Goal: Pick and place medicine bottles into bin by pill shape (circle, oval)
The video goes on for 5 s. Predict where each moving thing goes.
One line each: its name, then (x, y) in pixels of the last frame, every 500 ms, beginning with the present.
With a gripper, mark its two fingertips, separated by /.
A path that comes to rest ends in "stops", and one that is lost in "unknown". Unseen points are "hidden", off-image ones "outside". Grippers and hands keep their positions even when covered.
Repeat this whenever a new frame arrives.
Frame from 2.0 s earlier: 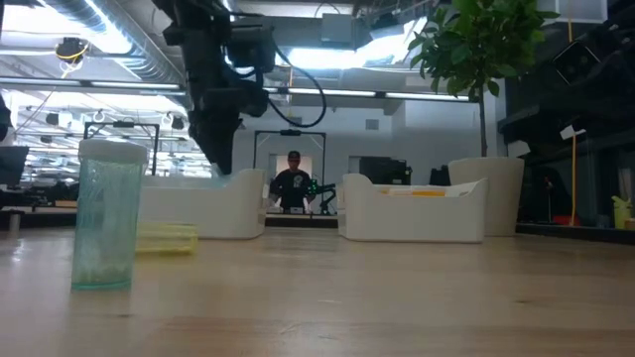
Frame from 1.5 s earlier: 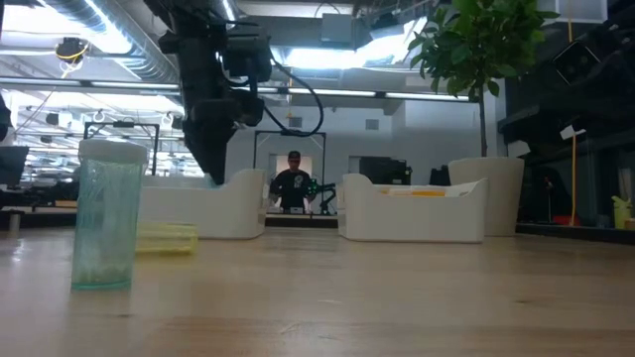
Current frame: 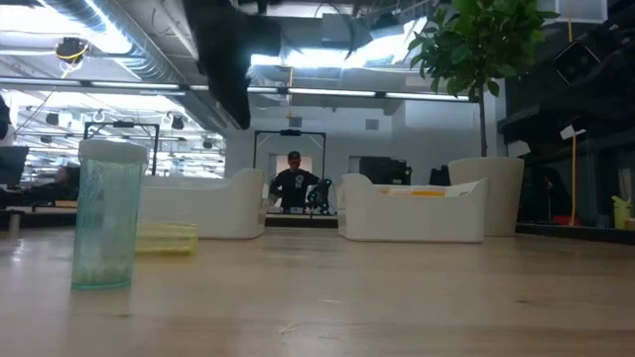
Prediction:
blue translucent pill bottle: (107, 214) (107, 214) (107, 214) (107, 214) (107, 214) (109, 212) (120, 201) (182, 115) (196, 105) (177, 145) (158, 185)
black robot gripper: (245, 129)/(238, 126) (232, 88)/(234, 88) (209, 72)/(217, 72) (156, 87)/(178, 103) (103, 122)/(143, 157) (108, 163)/(144, 181) (139, 148)/(149, 148) (198, 87)/(194, 84) (209, 88)/(200, 85) (187, 131)/(180, 129) (166, 175)/(160, 173)

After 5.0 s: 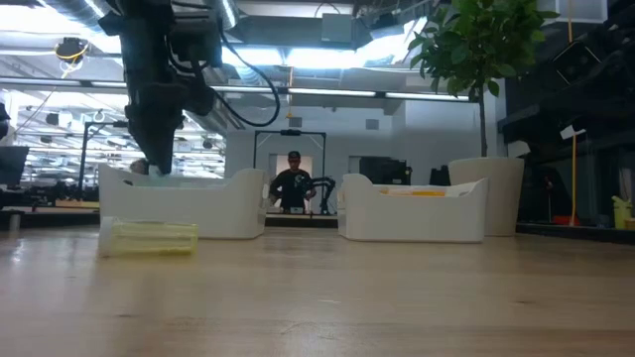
black robot gripper: (166, 175)/(160, 173) (169, 182)/(163, 179) (172, 186)/(166, 183) (177, 177)/(171, 171) (197, 128)/(196, 116) (216, 79)/(221, 62) (231, 73)/(237, 45) (137, 133)/(140, 121) (35, 183)/(53, 180) (61, 220)/(80, 215) (91, 242)/(101, 221)

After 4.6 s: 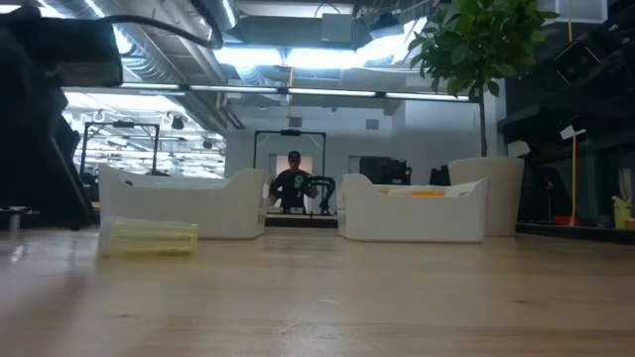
yellow translucent pill bottle: (149, 238) (149, 238) (149, 238) (149, 238) (149, 238) (147, 237) (153, 210) (179, 119) (190, 116) (181, 137) (166, 152)
black robot gripper: (76, 229)/(94, 223) (96, 247)/(104, 221) (109, 253)/(111, 221) (118, 252)/(117, 223) (123, 251)/(119, 224) (113, 246)/(113, 226) (115, 209)/(116, 194) (150, 111)/(157, 96) (167, 105)/(182, 92) (166, 124)/(175, 115) (163, 137)/(158, 132)

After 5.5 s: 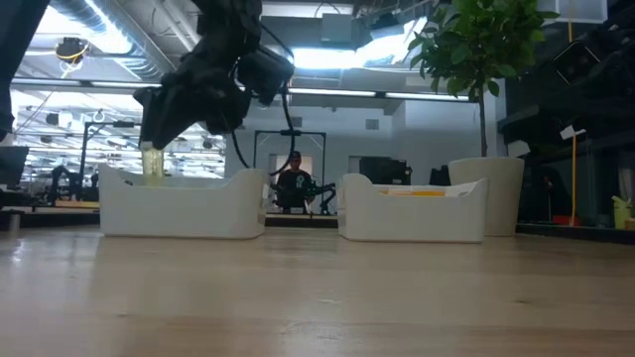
yellow translucent pill bottle: (153, 166) (152, 174) (149, 185) (146, 193) hidden hidden hidden hidden hidden hidden hidden
black robot gripper: (160, 149)/(142, 148) (158, 157)/(140, 155) (153, 173)/(134, 171) (149, 180)/(131, 178) (151, 179)/(133, 178) (155, 177)/(136, 177) (179, 126)/(170, 122) (242, 42)/(234, 36) (201, 76)/(198, 67) (179, 102)/(176, 93) (176, 103)/(171, 97)

